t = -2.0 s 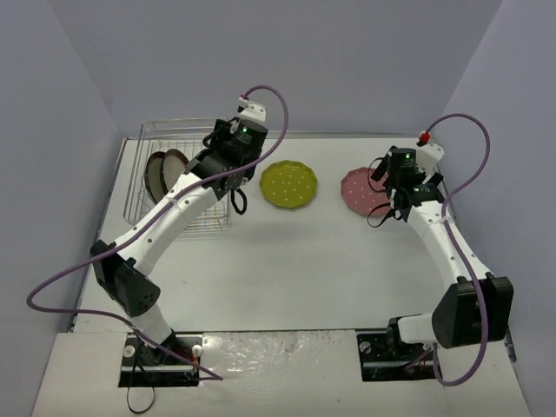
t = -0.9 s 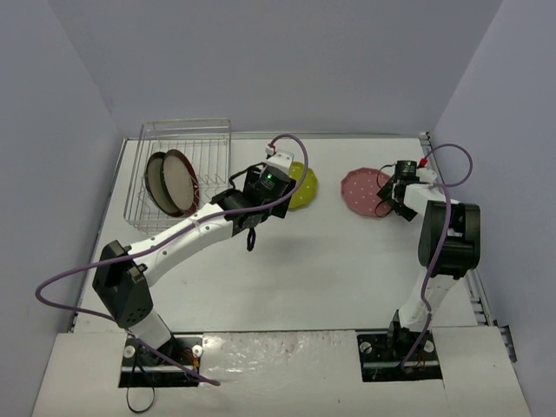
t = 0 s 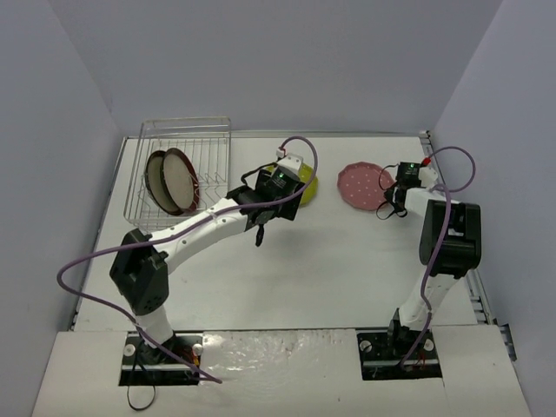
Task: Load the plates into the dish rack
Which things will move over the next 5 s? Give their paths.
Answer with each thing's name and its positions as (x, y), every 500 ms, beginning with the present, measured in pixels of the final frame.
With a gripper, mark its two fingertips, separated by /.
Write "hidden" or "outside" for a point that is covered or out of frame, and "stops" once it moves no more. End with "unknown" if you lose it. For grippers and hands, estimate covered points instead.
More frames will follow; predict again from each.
pink dotted plate: (366, 186) (364, 194) (366, 199) (366, 202) (368, 203) stops
robot's left gripper: (267, 200)/(289, 208) (305, 206)/(327, 210) (324, 214)/(342, 210) (329, 215)/(346, 209) (330, 221)/(346, 213) (333, 221)/(348, 213) (341, 224)/(354, 213) (345, 230)/(355, 216) (357, 232)/(364, 217) (359, 232)/(367, 216) (360, 230)/(369, 214)

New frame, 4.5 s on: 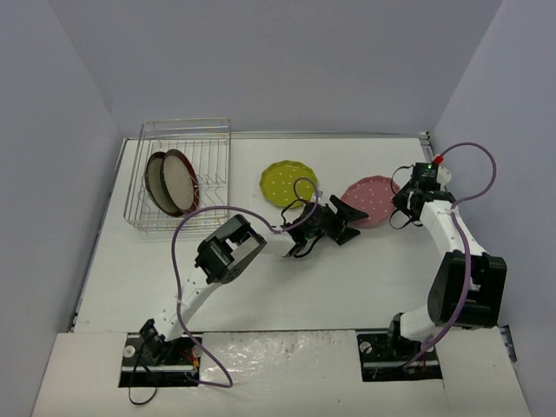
pink dotted plate: (371, 202) (372, 202) (373, 202) (374, 204) (375, 210) (376, 210) (374, 212) (367, 215) (353, 199) (321, 179) (273, 153)
robot's left gripper: (359, 232)/(367, 216) (360, 230)/(369, 214) (362, 228)/(369, 213) (363, 224)/(368, 215) (362, 228)/(364, 223) (363, 228)/(367, 224) (356, 226)/(361, 224) (346, 223)/(351, 222) (330, 205)/(336, 205) (293, 188)/(300, 188) (248, 156)/(256, 155)
robot's right gripper: (397, 203)/(399, 205) (397, 202)/(399, 204) (397, 203)/(399, 205) (396, 206)/(398, 207) (396, 205)/(398, 206) (397, 206)/(398, 207) (396, 205)/(403, 211) (399, 201)/(408, 209) stops

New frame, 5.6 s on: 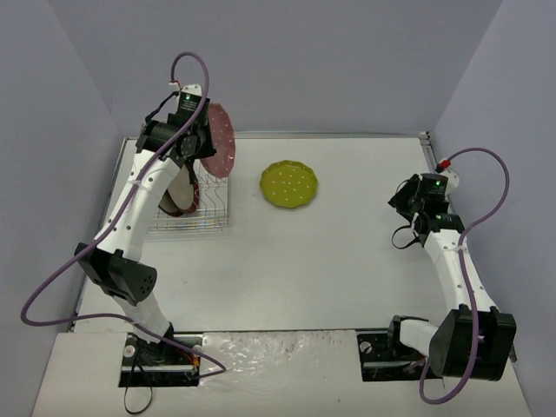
pink dotted plate: (216, 141) (200, 155) (194, 161) (189, 165) (188, 167) (186, 170) (183, 174) (184, 175) (186, 176) (191, 180) (193, 184)
robot's left gripper: (199, 151)/(207, 150) (181, 163)/(189, 162) (175, 169)/(183, 168) (170, 170)/(178, 169) (169, 170)/(176, 169) (167, 171)/(174, 170) (165, 171)/(173, 170) (167, 173)/(174, 172) (171, 176)/(178, 175) (177, 183)/(184, 182) (180, 188)/(187, 187)

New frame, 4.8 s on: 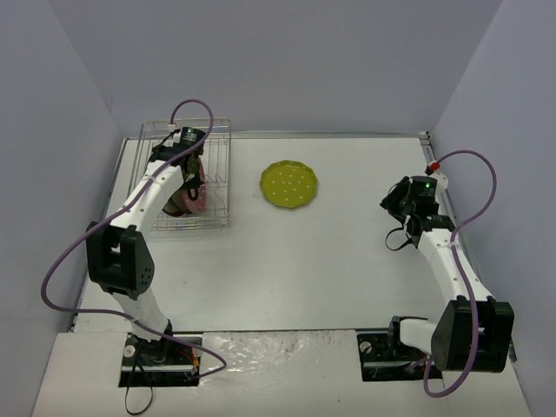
robot's left gripper: (179, 187)/(186, 186) (180, 188)/(187, 187) (173, 183)/(184, 182) (172, 174)/(184, 173) (177, 168)/(191, 168) (195, 176)/(210, 176) (208, 186)/(223, 187) (213, 186)/(228, 186) stops
robot's right gripper: (385, 200)/(395, 209) (385, 200)/(395, 209) (384, 200)/(395, 208) (382, 200)/(393, 208) (370, 202)/(381, 209) (360, 187)/(372, 195) (337, 175)/(350, 182) (321, 177)/(333, 184) (312, 180)/(325, 185) (307, 183)/(320, 188) (308, 183)/(318, 187)

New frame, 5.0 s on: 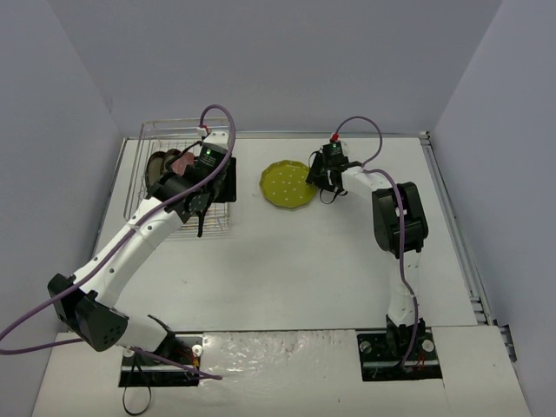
green dotted plate: (288, 184) (288, 184) (286, 183) (297, 189) (313, 191) (321, 190) (328, 189) (332, 188) (336, 193) (338, 202) (339, 210)
robot's left gripper: (216, 189)/(230, 190) (217, 190)/(232, 190) (220, 194)/(234, 195) (228, 198)/(242, 199) (249, 204)/(267, 205) (270, 205)/(294, 206) (284, 198)/(305, 192) (291, 207)/(308, 196) (302, 211)/(313, 197) (308, 212)/(316, 196) (309, 214)/(317, 197)
robot's right gripper: (308, 183)/(318, 187) (309, 183)/(317, 186) (312, 183)/(314, 184) (316, 189)/(319, 190) (339, 191)/(341, 192) (349, 189)/(351, 191) (354, 185)/(356, 186) (358, 184)/(361, 185) (361, 182)/(363, 184) (362, 169)/(363, 170) (362, 177)/(368, 181)

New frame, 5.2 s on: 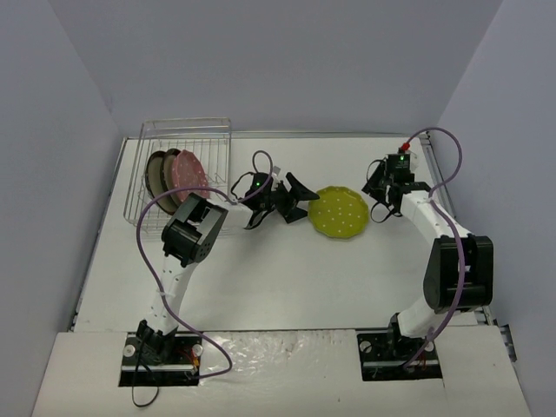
green dotted plate: (339, 212) (339, 212) (339, 212) (338, 212) (336, 211) (331, 211) (330, 211) (328, 209) stops
robot's left gripper: (308, 214)/(318, 198) (309, 214)/(320, 199) (306, 215)/(318, 199) (303, 215)/(315, 200) (301, 214)/(314, 199) (300, 214)/(312, 199) (300, 214)/(312, 199) (298, 213)/(311, 198) (296, 215)/(308, 199) (294, 215)/(306, 200) (304, 213)/(314, 197)
robot's right gripper: (366, 190)/(375, 196) (378, 213)/(387, 219) (372, 216)/(383, 223) (366, 220)/(376, 227) (356, 214)/(362, 218) (349, 224)/(355, 228) (350, 227)/(357, 232) (349, 224)/(352, 226) (352, 225)/(353, 226) (357, 215)/(359, 216) (358, 211)/(360, 213)

